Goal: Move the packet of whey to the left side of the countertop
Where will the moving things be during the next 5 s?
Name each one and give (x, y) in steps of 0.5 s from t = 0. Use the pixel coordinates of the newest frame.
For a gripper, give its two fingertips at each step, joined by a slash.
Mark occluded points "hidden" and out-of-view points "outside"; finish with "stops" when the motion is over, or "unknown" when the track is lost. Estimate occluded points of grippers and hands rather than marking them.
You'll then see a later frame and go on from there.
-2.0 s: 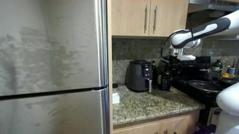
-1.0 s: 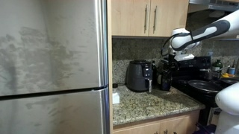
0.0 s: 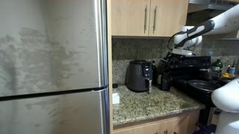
black whey packet: (164, 76) (164, 76) (164, 76) (164, 76) (164, 76) (164, 76) (164, 76) (172, 80) (183, 83) (180, 87) (178, 88)
gripper: (178, 64)/(169, 62) (176, 62)/(167, 60) (172, 63)/(164, 60) (172, 64)/(164, 61) (170, 66)/(163, 63) (167, 66)/(163, 64) (165, 65)/(165, 65) (173, 67)/(173, 67) (183, 68)/(183, 68) (182, 71)/(181, 70) (176, 74)/(176, 74)

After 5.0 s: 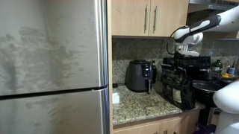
black whey packet: (178, 88) (166, 91) (161, 91) (157, 91) (151, 91) (136, 88) (134, 89) (133, 90) (130, 88) (126, 84) (123, 82)
gripper: (176, 74)/(176, 74) (168, 74)/(168, 74) (165, 76)/(165, 76) (155, 72)/(155, 72) (152, 75)/(152, 75) (136, 71)/(136, 71) (135, 73)/(135, 73) (134, 74)/(134, 74) (131, 73)/(131, 73) (124, 69)/(124, 69) (123, 69)/(123, 69)

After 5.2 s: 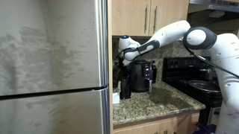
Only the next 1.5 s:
black whey packet: (122, 82) (119, 80) (118, 80) (117, 80)
gripper: (121, 69)/(121, 69) (118, 68)/(118, 68) (117, 69)/(116, 69) (121, 61)/(115, 61)

